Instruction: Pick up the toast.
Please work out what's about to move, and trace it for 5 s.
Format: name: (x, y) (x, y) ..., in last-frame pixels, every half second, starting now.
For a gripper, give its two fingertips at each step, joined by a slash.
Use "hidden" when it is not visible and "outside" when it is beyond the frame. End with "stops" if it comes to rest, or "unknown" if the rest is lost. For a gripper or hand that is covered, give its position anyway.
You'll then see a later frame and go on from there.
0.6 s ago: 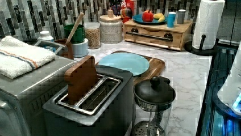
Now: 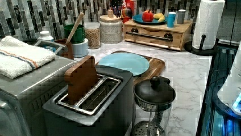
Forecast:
black gripper with blue fingers: (116, 17)/(118, 17) (114, 21)/(117, 21) (113, 24)/(116, 24) (104, 23)/(118, 23) (93, 24)/(119, 23) (86, 30)/(114, 29) (81, 37)/(111, 36) (77, 47)/(107, 47) (73, 56)/(104, 57) (71, 64)/(94, 66) (73, 72)/(86, 73)

